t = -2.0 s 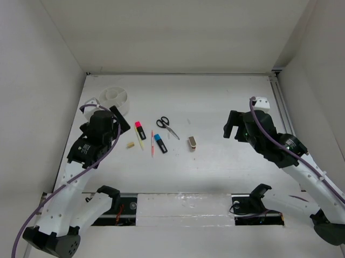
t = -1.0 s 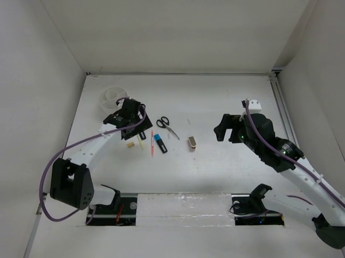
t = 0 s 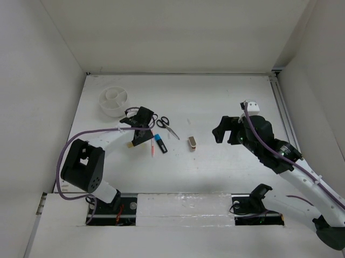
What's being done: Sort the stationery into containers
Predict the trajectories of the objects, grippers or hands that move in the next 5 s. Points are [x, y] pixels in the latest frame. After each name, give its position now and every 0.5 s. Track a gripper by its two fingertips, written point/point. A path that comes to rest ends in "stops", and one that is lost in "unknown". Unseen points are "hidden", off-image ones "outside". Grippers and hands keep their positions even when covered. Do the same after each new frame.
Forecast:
thin yellow highlighter pen: [139, 138] [139, 138] [139, 138] [139, 138] [140, 138] [141, 132] [140, 125] [139, 127] [139, 127] [139, 127] [143, 127]
robot's left gripper: [140, 142]/[148, 139] [138, 144]/[147, 140] [137, 144]/[143, 140] [138, 141]/[141, 140] [140, 140]/[141, 140] [141, 134]/[142, 133] [139, 124]/[140, 123] [139, 131]/[140, 130] stops
robot's right gripper: [213, 130]/[232, 129] [213, 130]/[232, 129] [212, 131]/[231, 130] [212, 130]/[231, 129] [213, 130]/[232, 129] [202, 129]/[220, 128] [191, 123]/[204, 120] [187, 122]/[197, 120] [189, 123]/[195, 121] [189, 122]/[193, 121] [190, 121]/[190, 121]

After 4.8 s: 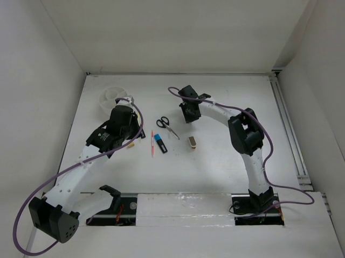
thin yellow highlighter pen: [139, 127] [151, 128] [161, 130] [163, 131] [162, 131] [162, 131] [161, 130] stops
clear pen cap: [189, 121] hidden [178, 101] [175, 101] [172, 103] [169, 106] [168, 107] [170, 105] [171, 104] [169, 104] [167, 104]
robot's left gripper: [139, 130]/[140, 129] [147, 129]/[148, 129] [161, 134]/[162, 134] [161, 135]/[162, 135] [161, 134]/[162, 135] [161, 134]/[162, 134] [160, 133]/[161, 134] stops
robot's right gripper: [189, 122]/[191, 121] [190, 124]/[190, 124] [182, 99]/[182, 99] [175, 101]/[175, 101] [172, 105]/[172, 105] [170, 106]/[170, 106] [167, 108]/[167, 108] [171, 104]/[171, 104] [171, 105]/[171, 105] [168, 107]/[168, 107] [167, 104]/[167, 104]

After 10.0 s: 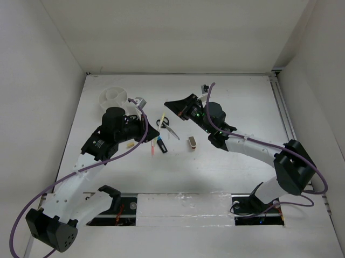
thin yellow highlighter pen: [159, 128] [158, 128] [158, 128] [158, 129] [157, 130] [156, 131] [156, 132] [154, 133] [152, 134] stops
clear pen cap: [165, 103] [165, 104] [164, 105] [163, 107] [162, 108] [161, 110] [159, 112] [158, 114] [154, 115] stops
robot's left gripper: [158, 132]/[159, 132] [157, 132]/[158, 132] [157, 132]/[158, 132] [157, 132]/[158, 132] [156, 133]/[157, 133] [156, 135]/[157, 135] [155, 136]/[156, 136] [153, 135]/[155, 135] [151, 135]/[152, 135] stops
robot's right gripper: [166, 103]/[166, 103] [166, 104]/[166, 104] [164, 106]/[164, 106] [163, 107]/[163, 107] [162, 109]/[162, 109] [161, 111]/[161, 111] [160, 113]/[160, 113] [158, 114]/[158, 114] [154, 117]/[154, 117] stops

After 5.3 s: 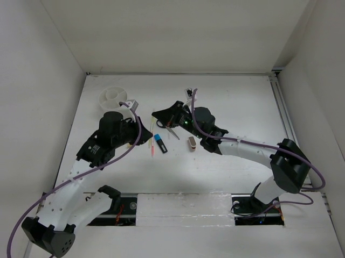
thin yellow highlighter pen: [150, 131] [147, 118] hidden hidden hidden hidden hidden hidden hidden [121, 94] [121, 94]
clear pen cap: [153, 113] [145, 103] hidden hidden hidden hidden hidden hidden hidden [122, 85] [122, 85]
robot's left gripper: [150, 133]/[151, 133] [148, 123]/[149, 123] [141, 112]/[143, 111] [119, 85]/[121, 84] [118, 75]/[119, 75] [120, 84]/[121, 84] [122, 90]/[123, 90] [118, 94]/[123, 94] [114, 86]/[130, 85] [112, 60]/[133, 56] [138, 127]/[157, 123]
robot's right gripper: [153, 115]/[153, 115] [147, 123]/[150, 122] [171, 113]/[176, 112] [189, 123]/[195, 118] [190, 134]/[198, 129] [189, 136]/[198, 132] [190, 136]/[198, 132] [190, 136]/[198, 131] [188, 137]/[196, 133] [187, 131]/[200, 128] [196, 128]/[210, 126]

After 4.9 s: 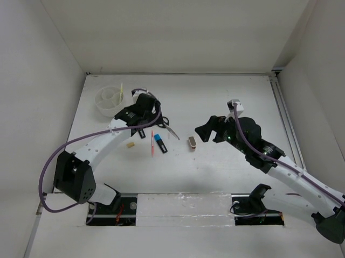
thin orange highlighter pen: [153, 144] [153, 144] [153, 144] [151, 143] [149, 143] [150, 141] [152, 137] [144, 130] [143, 127] stops
robot's left gripper: [139, 123]/[159, 119] [140, 137]/[157, 133] [142, 145]/[156, 142] [144, 149]/[152, 147] [145, 147]/[151, 146] [149, 144]/[150, 144] [153, 137]/[154, 137] [141, 131]/[143, 130] [142, 130]/[144, 130] stops
robot's right gripper: [196, 128]/[210, 126] [194, 130]/[207, 128] [194, 129]/[206, 127] [195, 129]/[207, 126] [195, 129]/[207, 126] [194, 130]/[205, 127] [181, 127]/[192, 125] [164, 131]/[172, 130] [164, 137]/[171, 135] [163, 135]/[171, 133] [167, 133]/[173, 132]

